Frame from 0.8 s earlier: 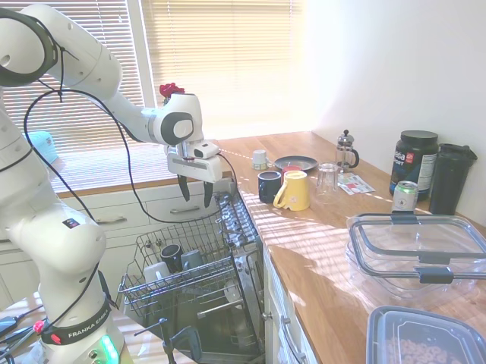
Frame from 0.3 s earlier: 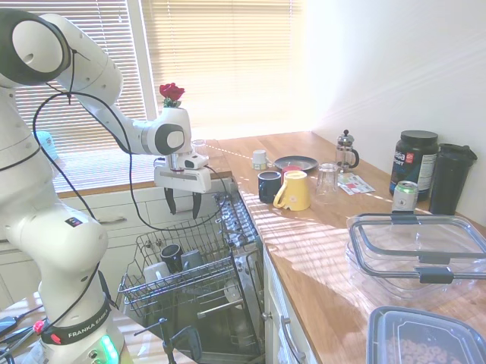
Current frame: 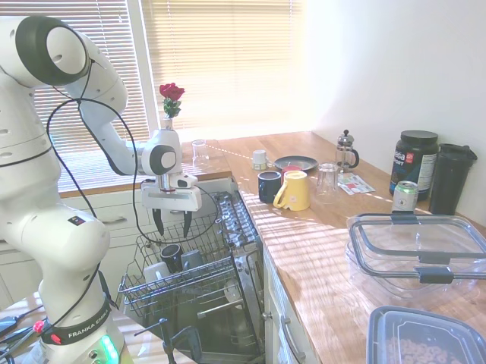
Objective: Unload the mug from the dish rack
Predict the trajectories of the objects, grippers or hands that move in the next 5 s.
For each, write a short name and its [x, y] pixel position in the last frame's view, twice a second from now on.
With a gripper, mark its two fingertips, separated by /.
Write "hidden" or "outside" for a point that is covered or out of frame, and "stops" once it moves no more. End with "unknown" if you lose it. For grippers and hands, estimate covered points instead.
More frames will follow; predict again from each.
white mug: [157, 275] [157, 275] [157, 275] [157, 275] [157, 275] [157, 275] [158, 275] [159, 270] [159, 262] [162, 244] [173, 207]
gripper: [187, 235]/[165, 233] [173, 253]/[150, 255] [167, 266]/[145, 270] [171, 274]/[148, 278] [171, 280]/[150, 284] [172, 282]/[152, 286] [166, 285]/[155, 287] [161, 284]/[158, 285] [161, 276]/[160, 276] [162, 256]/[161, 256] [172, 216]/[171, 216]

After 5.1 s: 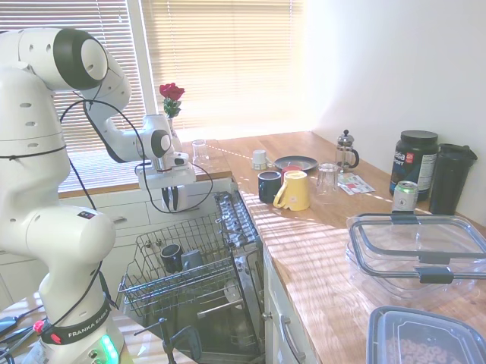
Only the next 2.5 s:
white mug: [175, 199] [204, 183] [229, 177] [243, 181] [248, 183] [251, 184]
gripper: [175, 210]/[174, 210] [204, 187]/[203, 187] [228, 188]/[228, 188] [239, 193]/[239, 193] [249, 195]/[248, 195] [251, 194]/[250, 194]

